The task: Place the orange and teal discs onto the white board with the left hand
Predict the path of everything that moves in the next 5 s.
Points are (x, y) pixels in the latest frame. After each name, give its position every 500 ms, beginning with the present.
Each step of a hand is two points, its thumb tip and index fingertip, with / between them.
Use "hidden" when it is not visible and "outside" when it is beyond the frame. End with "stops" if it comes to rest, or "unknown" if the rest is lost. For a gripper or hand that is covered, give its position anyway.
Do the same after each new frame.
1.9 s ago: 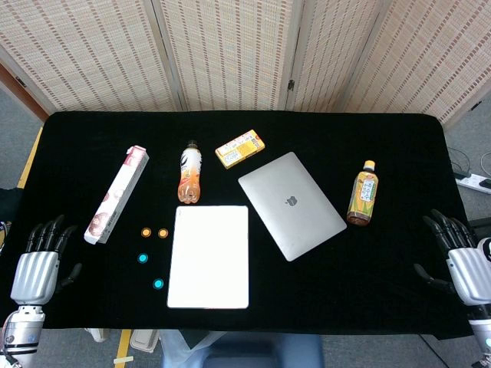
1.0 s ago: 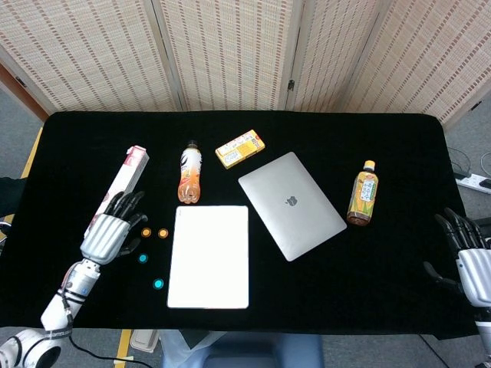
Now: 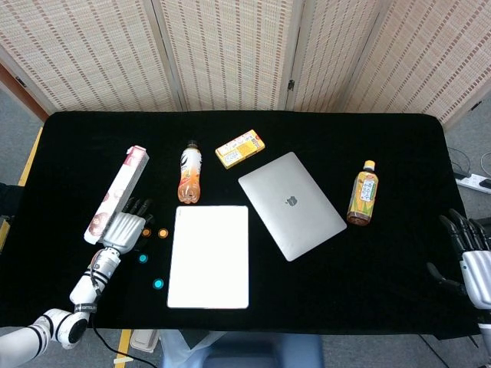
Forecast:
orange disc: (146, 232) (146, 232) (146, 232) (156, 233) (190, 241) (198, 241) stops
orange disc: (163, 233) (163, 233) (163, 233) (163, 233) hidden hidden hidden (164, 233) (172, 235) (182, 239) (185, 241)
left robot hand: (147, 238)/(153, 223) (146, 238)/(150, 225) (146, 238)/(148, 227) (156, 238)/(160, 227) (189, 247)/(195, 235) (183, 242)/(193, 225) (170, 240)/(176, 227) (163, 239)/(167, 228) (171, 241)/(176, 230) (181, 245)/(186, 234) (183, 247)/(189, 235)
right robot hand: (428, 263)/(440, 216) (430, 265)/(443, 217) (430, 265)/(442, 217) (430, 265)/(443, 217) (435, 266)/(450, 219) stops

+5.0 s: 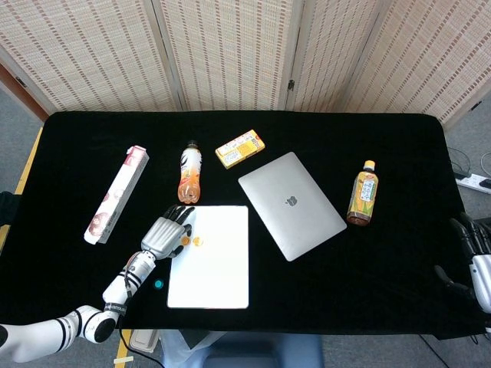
teal disc: hidden (143, 258) (143, 258) (143, 258) (143, 258) (149, 258) (164, 262) (179, 267) (183, 267) stops
left robot hand: (183, 247)/(189, 235) (164, 241)/(172, 226) (141, 257)/(146, 242) (140, 262)/(145, 250) (140, 264)/(144, 253) (146, 264)/(150, 253) (161, 267)/(166, 256) (175, 272)/(182, 261) (175, 272)/(185, 256) (161, 273)/(169, 259) (152, 286)/(161, 271)
right robot hand: (436, 266)/(450, 219) (436, 266)/(450, 219) (428, 264)/(440, 216) (429, 266)/(442, 218) (429, 267)/(443, 219) (430, 266)/(445, 219) (432, 266)/(447, 219) (435, 267)/(450, 220) (436, 268)/(451, 220) (433, 267)/(448, 219) (428, 266)/(440, 219)

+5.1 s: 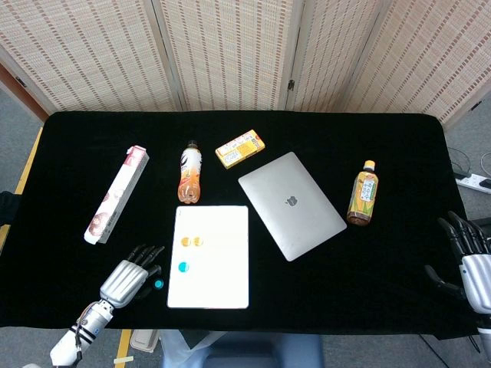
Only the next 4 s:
teal disc: (158, 284) (158, 284) (159, 283) (157, 282) (163, 272) (196, 271) stops
left robot hand: (150, 288)/(160, 274) (156, 291)/(166, 278) (156, 289)/(163, 277) (155, 287)/(162, 275) (161, 278)/(168, 266) (193, 276)/(200, 265) (194, 273)/(202, 262) (196, 270)/(214, 242) (137, 247)/(144, 215)

